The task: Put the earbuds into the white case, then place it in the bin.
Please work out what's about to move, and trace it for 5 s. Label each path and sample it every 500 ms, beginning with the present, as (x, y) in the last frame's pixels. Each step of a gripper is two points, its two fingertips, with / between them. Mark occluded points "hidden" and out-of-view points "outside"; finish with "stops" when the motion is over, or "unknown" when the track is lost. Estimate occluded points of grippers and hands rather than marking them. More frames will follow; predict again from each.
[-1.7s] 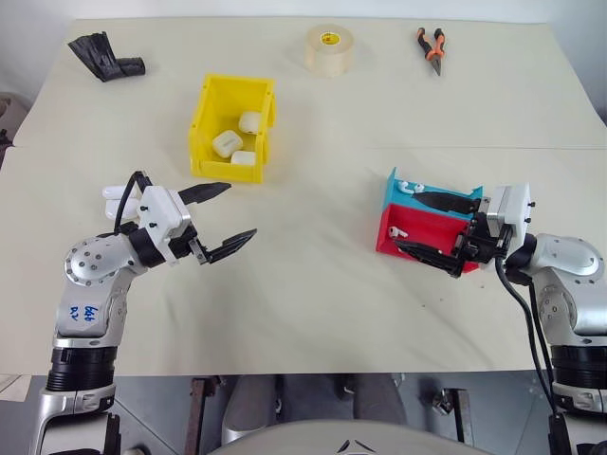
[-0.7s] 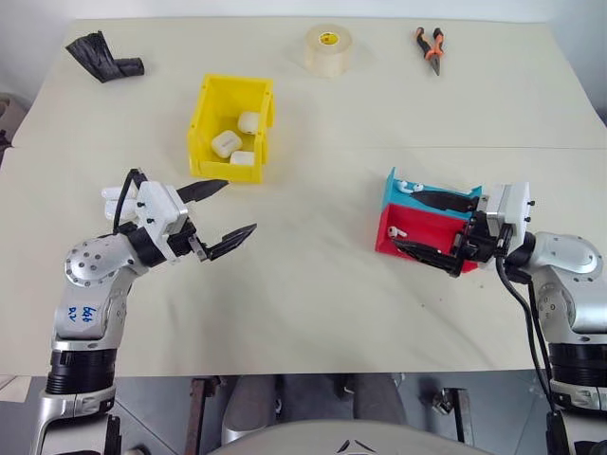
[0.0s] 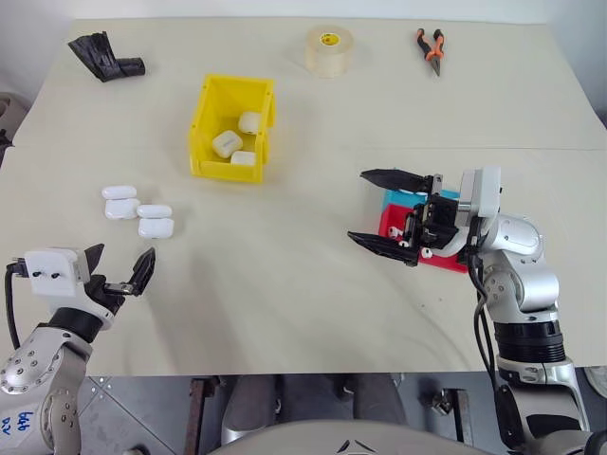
white earbud case: (156, 222) (151, 224) (151, 224) (155, 221) (165, 211) (247, 204) (310, 208) (331, 217) (352, 227) (356, 230) (358, 231)
left gripper: (104, 244)/(154, 247) (121, 232)/(165, 233) (133, 226)/(175, 224) (136, 224)/(178, 223) (151, 213)/(189, 214) (243, 191)/(271, 218) (314, 186)/(331, 231) (339, 194)/(350, 242) (364, 203)/(368, 254) (369, 206)/(372, 258) (372, 206)/(375, 259)
right gripper: (359, 174)/(347, 233) (364, 189)/(358, 246) (367, 199)/(365, 256) (368, 201)/(364, 258) (372, 199)/(366, 255) (414, 190)/(398, 246) (442, 198)/(422, 249) (445, 217)/(426, 265) (448, 237)/(430, 281) (437, 237)/(424, 272) (434, 242)/(427, 268)

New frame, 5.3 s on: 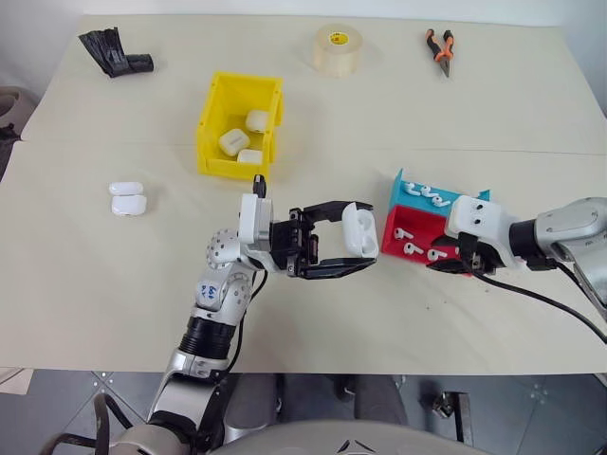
white earbud case: (359, 231) (361, 234) (361, 233) (360, 231) (360, 231) (360, 231) (360, 231) (358, 232) (358, 226) (356, 215) (358, 215)
white earbud: (413, 249) (413, 249) (412, 250) (411, 250) (411, 250) (409, 250) (406, 250) (412, 248) (420, 171) (376, 182) (372, 192)
left gripper: (373, 207)/(376, 260) (375, 211)/(377, 264) (374, 210)/(377, 262) (374, 208)/(377, 261) (374, 208)/(377, 261) (374, 208)/(377, 261) (374, 208)/(377, 261) (371, 209)/(374, 262) (372, 205)/(373, 254) (368, 195)/(371, 245) (370, 195)/(372, 245)
right gripper: (431, 243)/(426, 266) (428, 250)/(428, 260) (427, 240)/(426, 261) (429, 226)/(428, 264) (416, 233)/(408, 267) (409, 238)/(402, 263) (405, 242)/(400, 258) (409, 244)/(404, 254) (419, 161)/(412, 175) (373, 172)/(365, 188) (371, 181)/(363, 198)

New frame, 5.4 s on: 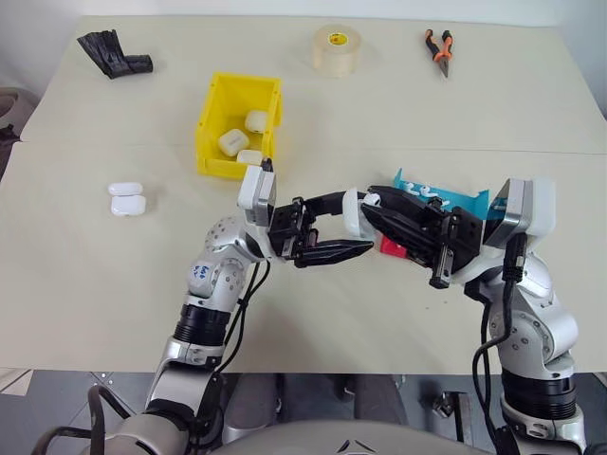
white earbud case: (359, 214) (362, 216) (361, 215) (357, 212) (352, 209) (350, 213) (345, 219) (340, 224) stops
white earbud: (370, 200) (375, 204) (376, 204) (369, 200) (362, 197) (358, 201) (350, 207) (343, 212) stops
left gripper: (371, 195)/(374, 245) (373, 197)/(376, 246) (373, 197)/(375, 245) (367, 193)/(370, 241) (362, 190)/(366, 238) (360, 194)/(365, 242) (356, 199)/(361, 246) stops
right gripper: (370, 188)/(361, 207) (374, 191)/(366, 209) (375, 192)/(368, 211) (368, 188)/(360, 207) (360, 185)/(353, 203) (383, 182)/(373, 204) (421, 175)/(406, 204) (458, 168)/(439, 205) (447, 173)/(436, 207) (432, 182)/(429, 204) (427, 186)/(425, 204)

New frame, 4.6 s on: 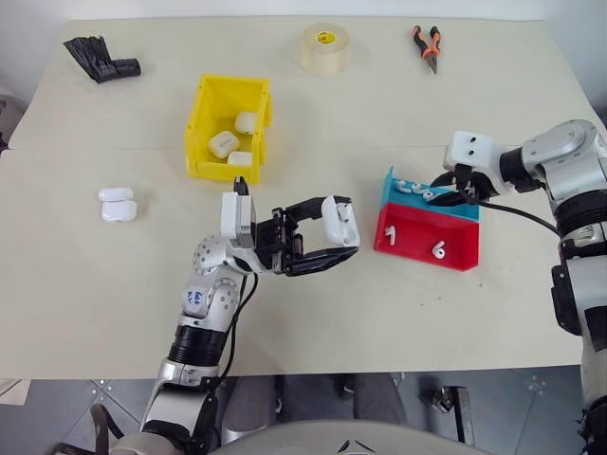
white earbud case: (340, 223) (340, 223) (340, 223) (340, 223) (339, 219) (339, 219) (339, 218) (339, 217) (339, 215) (339, 211) (341, 208)
white earbud: (343, 211) (343, 211) (343, 211) (343, 211) (341, 209) (341, 209) (341, 208) (341, 207) (341, 204) (341, 200) (343, 199)
white earbud: (432, 196) (431, 195) (425, 194) (425, 194) (423, 205) (421, 206) (419, 202) (417, 199) (417, 187) (417, 168) (412, 157)
white earbud: (419, 190) (419, 190) (383, 114) (372, 118) (373, 118) (371, 118) (368, 117) (366, 117) (367, 117) stops
left gripper: (352, 200)/(358, 248) (352, 200)/(358, 248) (351, 200)/(358, 248) (351, 200)/(358, 248) (349, 197)/(358, 246) (349, 197)/(358, 246) (349, 196)/(358, 244) (349, 195)/(358, 243) (349, 193)/(357, 241) (349, 189)/(357, 237) (352, 186)/(359, 234)
right gripper: (431, 185)/(428, 203) (426, 187)/(424, 204) (426, 190)/(423, 200) (424, 189)/(423, 200) (424, 196)/(432, 216) (420, 191)/(424, 214) (415, 192)/(417, 210) (410, 193)/(410, 206) (409, 181)/(410, 194) (412, 162)/(411, 174) (408, 143)/(406, 154)

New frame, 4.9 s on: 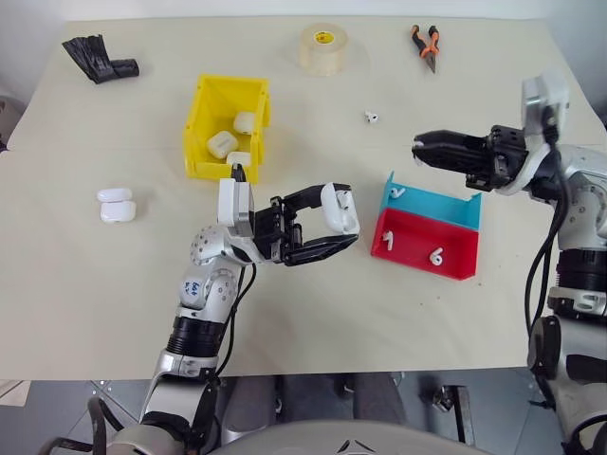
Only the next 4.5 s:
white earbud case: (340, 209) (345, 201) (349, 194) (338, 207) (328, 219) (327, 229) (325, 227) (296, 202) (228, 104) (241, 102)
white earbud: (418, 152) (385, 179) (358, 200) hidden hidden hidden hidden hidden hidden hidden
white earbud: (371, 118) (373, 118) (376, 118) stops
left gripper: (351, 188)/(358, 236) (356, 181)/(363, 228) (359, 175)/(367, 222) (347, 187)/(354, 232) (334, 198)/(341, 242) (333, 209)/(338, 250) (330, 207)/(337, 248) (296, 184)/(312, 219) (212, 93)/(250, 109) (225, 93)/(260, 104)
right gripper: (414, 138)/(412, 150) (384, 161)/(382, 172) (360, 180)/(358, 191) (367, 183)/(364, 193) (373, 186)/(371, 194) (364, 200)/(363, 207) (377, 208)/(375, 216) (398, 204)/(389, 232) (429, 175)/(409, 222) (429, 174)/(408, 221)

